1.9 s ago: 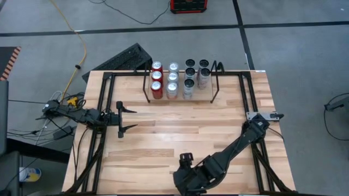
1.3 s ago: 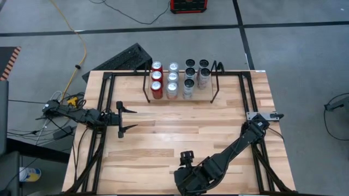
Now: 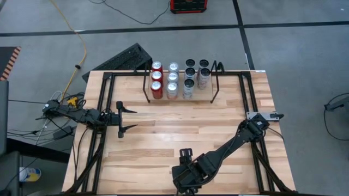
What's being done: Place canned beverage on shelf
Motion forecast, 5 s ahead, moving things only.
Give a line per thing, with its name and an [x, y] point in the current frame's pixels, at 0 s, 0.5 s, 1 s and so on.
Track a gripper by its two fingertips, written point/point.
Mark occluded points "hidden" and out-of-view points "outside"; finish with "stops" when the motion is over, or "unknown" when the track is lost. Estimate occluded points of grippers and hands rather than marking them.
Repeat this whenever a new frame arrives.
robot's right gripper: [182, 176]/[181, 164] [191, 143]/[194, 131] [203, 115]/[211, 109] [201, 104]/[210, 98] [200, 93]/[209, 88] [202, 89]/[211, 85] [201, 87]/[210, 83] [201, 87]/[210, 83] [200, 87]/[208, 83] stops

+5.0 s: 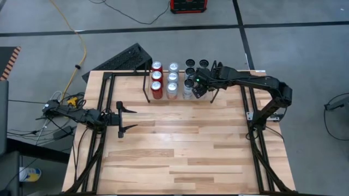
robot's right gripper: [199, 89]/[209, 83] [200, 86]/[210, 80] [197, 87]/[206, 80] [196, 94]/[196, 94] [200, 95]/[200, 95] [201, 92]/[201, 92] [201, 91]/[201, 91] [201, 92]/[201, 92] [200, 101]/[200, 101] [206, 118]/[206, 118] [213, 114]/[213, 114]

